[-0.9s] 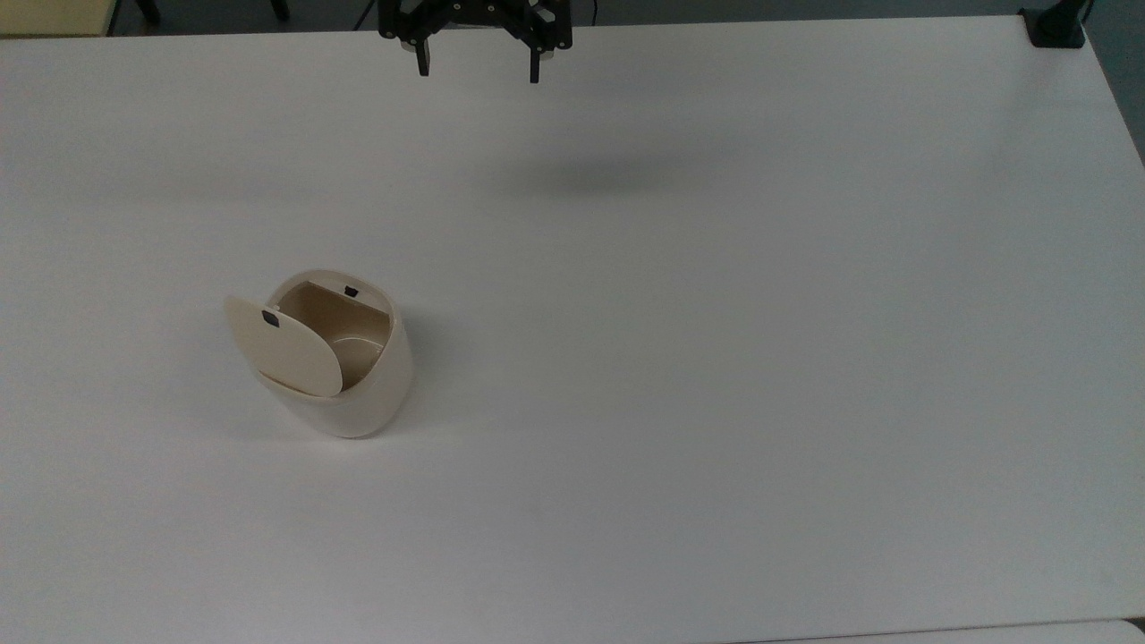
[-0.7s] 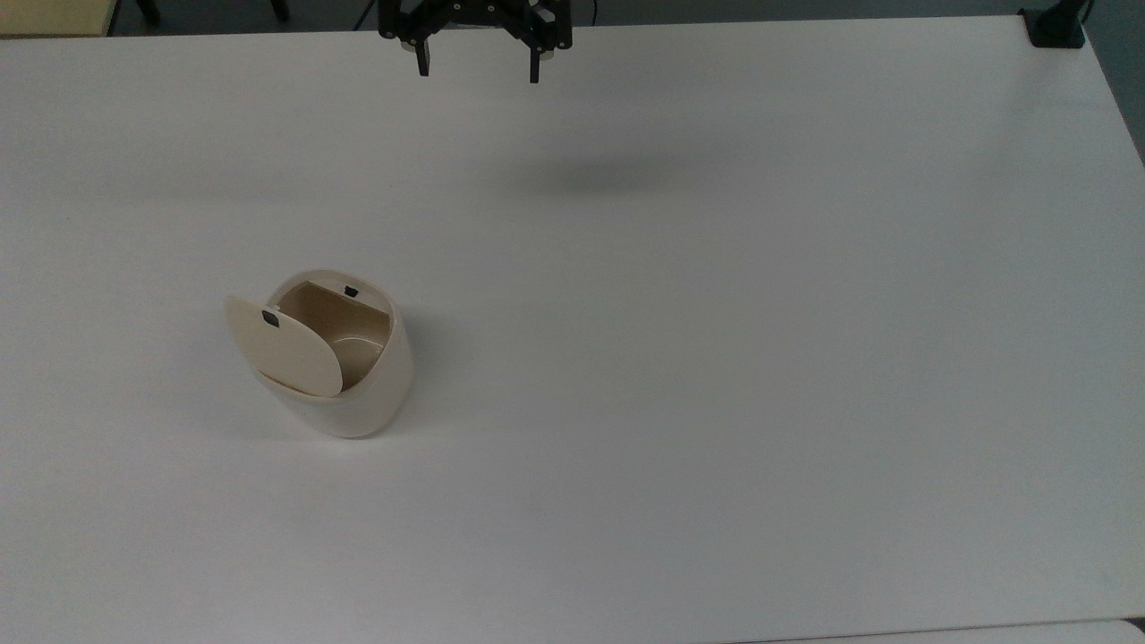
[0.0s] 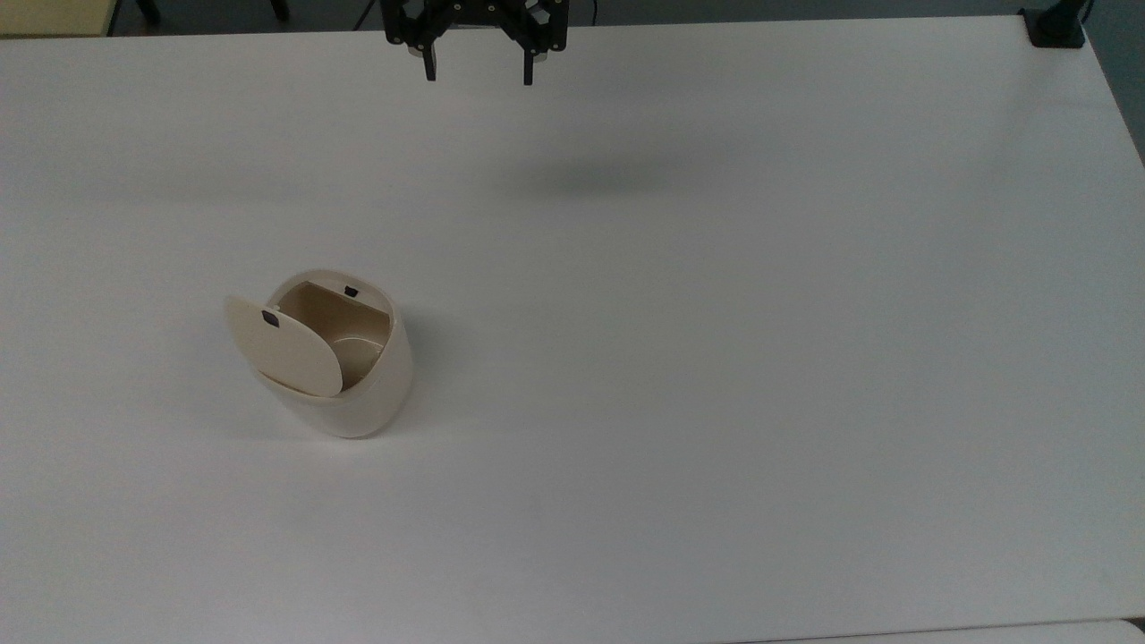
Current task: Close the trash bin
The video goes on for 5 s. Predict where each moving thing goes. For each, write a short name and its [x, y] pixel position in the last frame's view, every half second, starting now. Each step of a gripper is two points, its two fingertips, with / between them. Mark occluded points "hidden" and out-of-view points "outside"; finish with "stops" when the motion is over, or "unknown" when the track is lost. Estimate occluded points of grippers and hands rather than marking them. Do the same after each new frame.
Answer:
beige trash bin lid: [286, 347] [286, 347] [286, 347] [286, 347] [286, 347] [286, 347] [286, 347] [295, 340] [311, 334] [321, 333] [324, 334]
gripper: [438, 74]/[525, 78] [480, 84]/[483, 84] [478, 84]/[478, 84] [397, 151]/[398, 151] [306, 227]/[306, 227] [235, 303]/[236, 303] [230, 325]/[231, 325] [258, 320]/[259, 320] [309, 300]/[310, 300] [336, 310]/[336, 311] [338, 313]/[339, 314]

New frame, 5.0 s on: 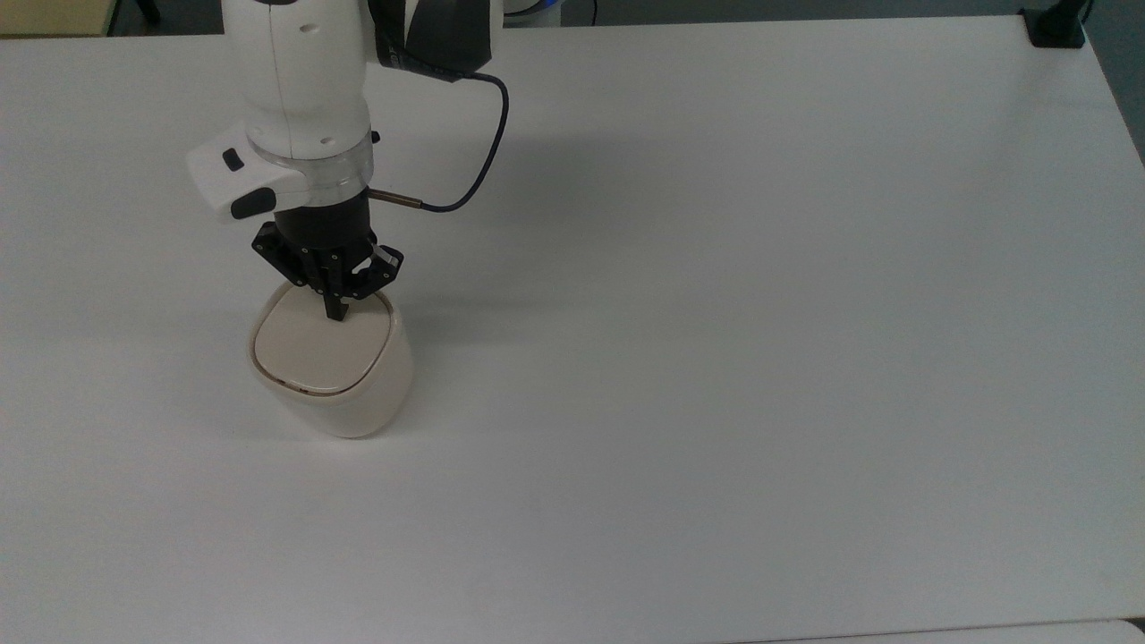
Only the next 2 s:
gripper: [338, 314]/[339, 314] [339, 314]/[340, 314] [377, 279]/[378, 279] [462, 191]/[465, 192] [479, 118]/[501, 120]

